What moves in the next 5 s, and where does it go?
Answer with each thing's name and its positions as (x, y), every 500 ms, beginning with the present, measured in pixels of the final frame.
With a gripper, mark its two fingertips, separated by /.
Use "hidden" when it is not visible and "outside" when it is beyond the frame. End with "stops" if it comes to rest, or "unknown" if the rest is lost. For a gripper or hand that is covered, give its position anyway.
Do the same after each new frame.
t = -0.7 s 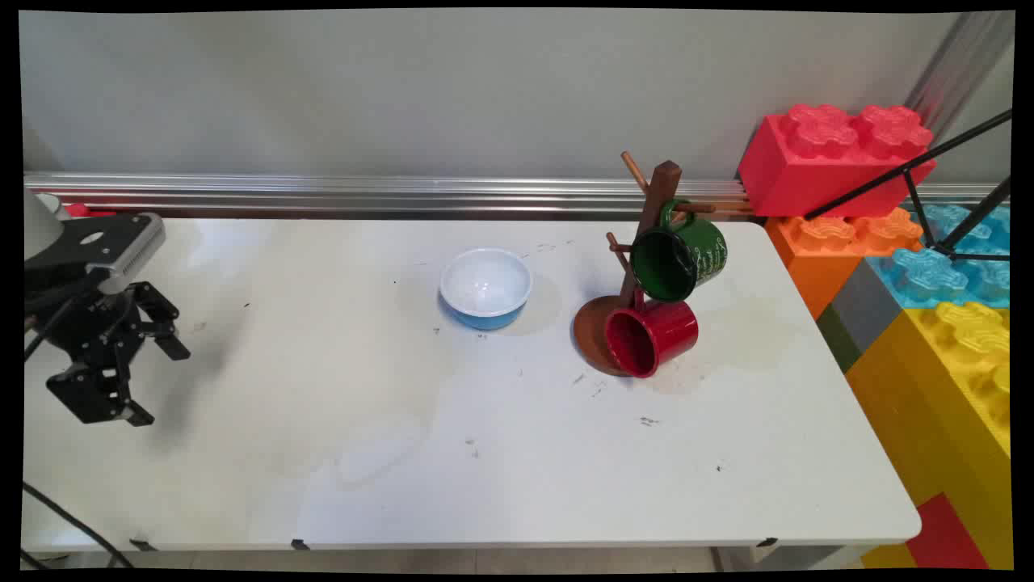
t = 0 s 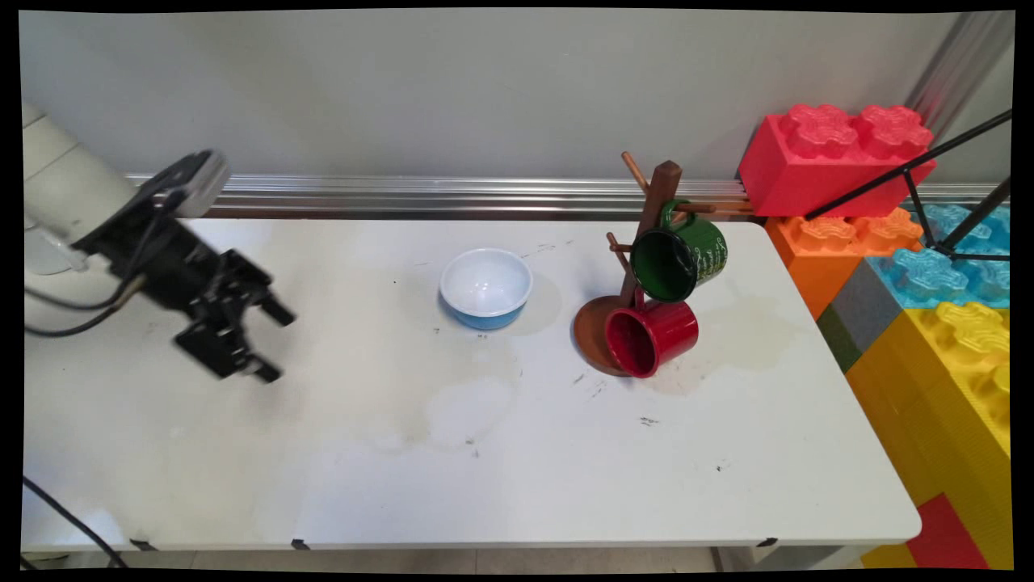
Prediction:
robot gripper: (276, 375)/(291, 318) (367, 330)/(370, 283) (455, 290)/(448, 253) (521, 282)/(508, 260) (588, 279)/(572, 267) (660, 289)/(643, 275) (721, 292)/(702, 278) (750, 278)/(722, 268) (759, 272)/(707, 266) (742, 268)/(689, 266) (716, 259)/(699, 261)

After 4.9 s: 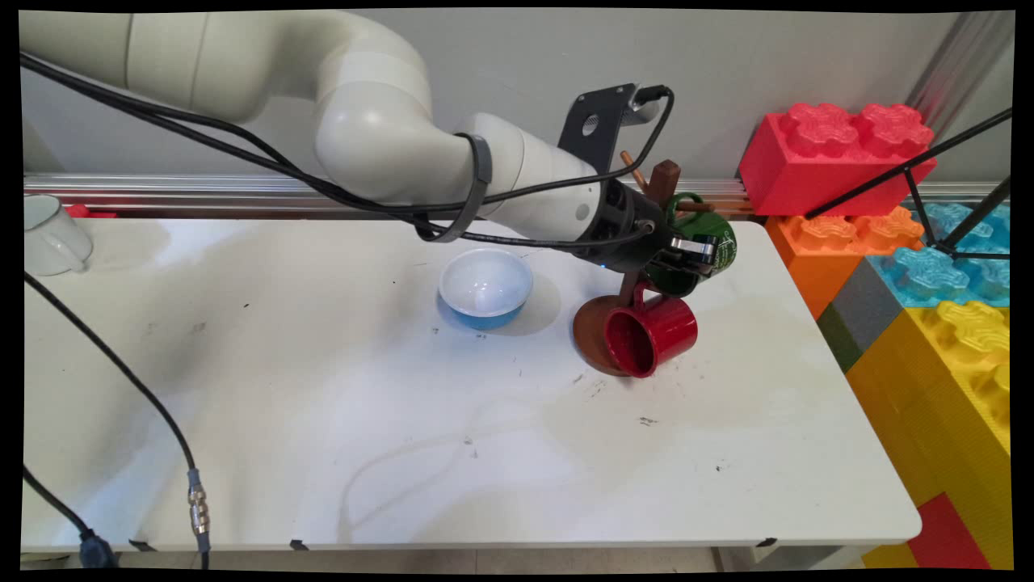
green mug: (688, 251) (704, 250) (731, 264) (763, 296) (729, 313) (634, 323) (561, 328) (522, 333) (490, 343) (472, 355) (461, 365)
robot gripper: (714, 260)/(696, 262) (731, 254)/(713, 257) (755, 261)/(737, 264) (777, 285)/(760, 287) (738, 303)/(723, 303) (637, 316)/(628, 312) (561, 331)/(556, 320) (517, 347)/(516, 333) (486, 363)/(488, 346) (476, 378)/(473, 359) (466, 390)/(463, 371)

